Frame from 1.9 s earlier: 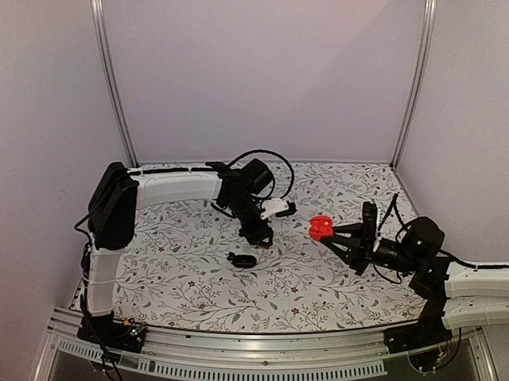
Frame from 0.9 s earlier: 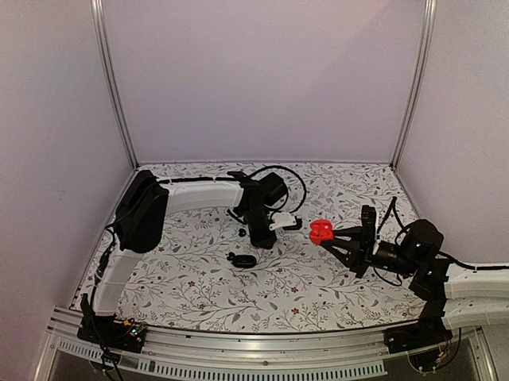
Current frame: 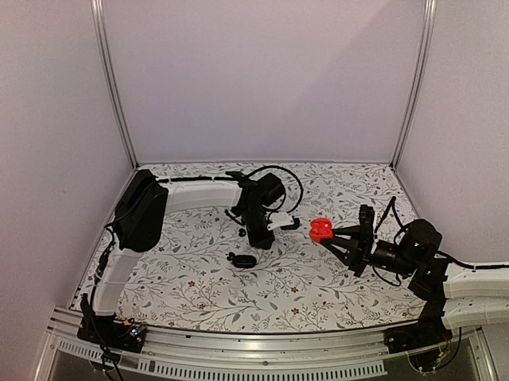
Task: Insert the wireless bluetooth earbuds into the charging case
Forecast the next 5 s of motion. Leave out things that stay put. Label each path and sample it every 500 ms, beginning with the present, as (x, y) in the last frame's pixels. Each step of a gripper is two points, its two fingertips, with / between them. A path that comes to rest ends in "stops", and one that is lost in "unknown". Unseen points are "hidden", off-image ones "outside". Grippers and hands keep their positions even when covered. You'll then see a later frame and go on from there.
red charging case: (321, 230) (320, 229) (320, 222) (321, 217) stops
red earbud: (266, 246) (266, 246) hidden hidden hidden (192, 264) stops
robot's left gripper: (265, 243)/(267, 249) (265, 244)/(266, 247) (267, 221)/(268, 223) (230, 228)/(232, 229) (199, 252)/(201, 252) (194, 261)/(201, 261) (191, 261)/(200, 262) (191, 257)/(198, 260) (189, 260)/(197, 262) (193, 265)/(200, 268) (195, 265)/(198, 267)
robot's right gripper: (322, 238)/(324, 232) (322, 239)/(324, 233) (321, 230)/(323, 224) (323, 224)/(326, 218) stops

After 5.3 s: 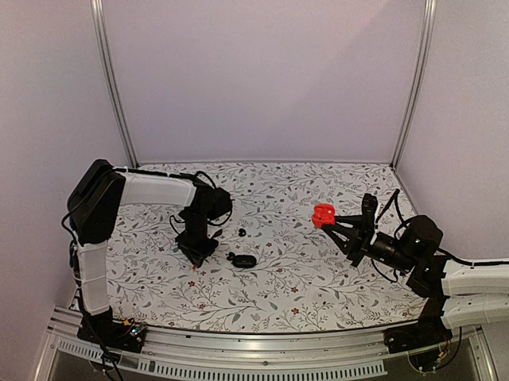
red charging case: (323, 216) (323, 210) (319, 199) (321, 191) (322, 187) (321, 187) (321, 187) (321, 187) (321, 186) (322, 185) (324, 183)
red earbud: (194, 267) (216, 224) (266, 171) (294, 165) (309, 172) (313, 176) (317, 179) (317, 181) hidden hidden hidden
robot's left gripper: (196, 264)/(199, 265) (212, 215)/(214, 216) (265, 163)/(268, 164) (293, 156)/(296, 158) (307, 164)/(310, 166) (307, 162)/(310, 164) (314, 168)/(317, 170) (319, 173)/(321, 175) (325, 180)/(327, 182) (322, 179)/(325, 181) (320, 181)/(325, 185)
robot's right gripper: (324, 224)/(327, 218) (325, 218)/(328, 212) (319, 208)/(322, 203) (321, 199)/(324, 194) (322, 195)/(326, 191) (322, 195)/(326, 191) (320, 195)/(323, 191) (319, 195)/(323, 191) (319, 193)/(323, 189) (321, 191)/(325, 187) (322, 190)/(326, 186)

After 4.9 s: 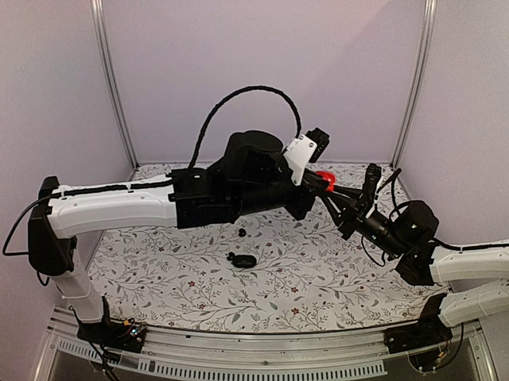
red charging case: (324, 183) (323, 183) (320, 185) (317, 190) (313, 197) (310, 201) (309, 205) (309, 207) stops
red earbud: hidden hidden hidden (314, 191) (310, 198) (306, 201) hidden hidden (305, 209) stops
robot's left gripper: (322, 181)/(325, 184) (319, 183)/(328, 191) (310, 170)/(327, 185) (277, 152)/(301, 186) (293, 175)/(311, 211) (299, 178)/(318, 212) (299, 177)/(318, 210) (300, 179)/(319, 211) (301, 181)/(319, 209) (304, 181)/(322, 208) (309, 183)/(325, 208)
robot's right gripper: (322, 190)/(326, 186) (320, 190)/(324, 187) (320, 191)/(323, 187) (318, 197)/(321, 192) (314, 208)/(316, 202) (312, 210)/(313, 204) (310, 214)/(311, 208) (309, 217)/(310, 210) stops

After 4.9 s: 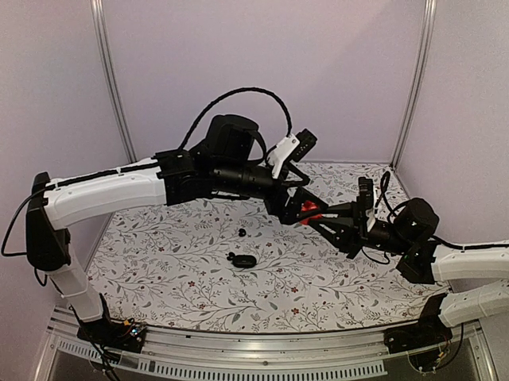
robot's left gripper: (308, 182)/(325, 208) (302, 161)/(316, 188) (286, 187)/(292, 221) (294, 157)/(307, 193) (302, 172)/(317, 205) (302, 177)/(317, 209) (305, 181)/(319, 215) (298, 169)/(307, 211) (301, 189)/(307, 229) (308, 206)/(309, 250) (309, 204)/(310, 252)

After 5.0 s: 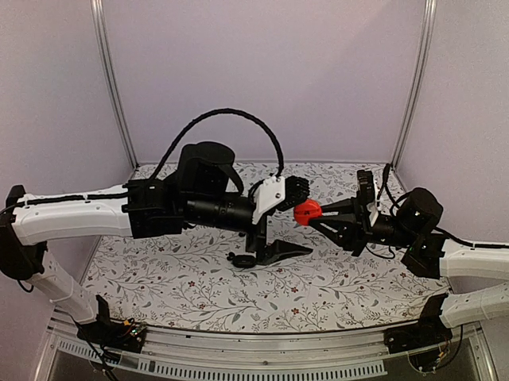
red charging case: (307, 212) (306, 212) (305, 211) (304, 205) (308, 200) (299, 213) (304, 220) stops
robot's left gripper: (309, 204)/(311, 252) (305, 200)/(311, 243) (303, 204)/(306, 230) (296, 190)/(306, 238) (236, 162)/(263, 191) (223, 173)/(250, 193) (213, 175)/(240, 189) (201, 175)/(226, 186) (221, 220)/(235, 241) (236, 246)/(240, 266) (245, 253)/(246, 267)
robot's right gripper: (310, 218)/(310, 211) (308, 215)/(308, 210) (306, 217)/(306, 213) (309, 202)/(310, 199) (306, 205)/(309, 204) (301, 213)/(304, 214) (306, 219)/(312, 221) (314, 212)/(328, 215) (342, 169)/(362, 171) (358, 171)/(376, 171) (355, 181)/(370, 179)

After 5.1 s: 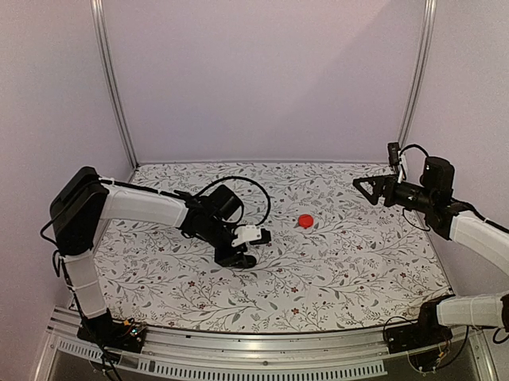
black charging case: (244, 261) (246, 263) (250, 266) hidden hidden hidden hidden hidden (289, 229) (300, 175) (305, 158)
robot's left gripper: (245, 253)/(246, 267) (245, 260)/(245, 270) (260, 258)/(257, 271) (280, 264)/(274, 278) (282, 266)/(275, 280) (282, 267)/(275, 281) (281, 268)/(274, 282) (279, 261)/(272, 278) (261, 194)/(265, 238) (235, 151)/(255, 185) (261, 141)/(269, 167)
robot's right gripper: (354, 182)/(369, 180) (351, 186)/(363, 185) (342, 211)/(347, 213) (309, 247)/(310, 249) (292, 268)/(294, 269) (287, 275)/(289, 275) (285, 278)/(286, 279) (284, 275)/(284, 275) (294, 243)/(294, 244) (306, 179)/(305, 177) (309, 169)/(306, 166)

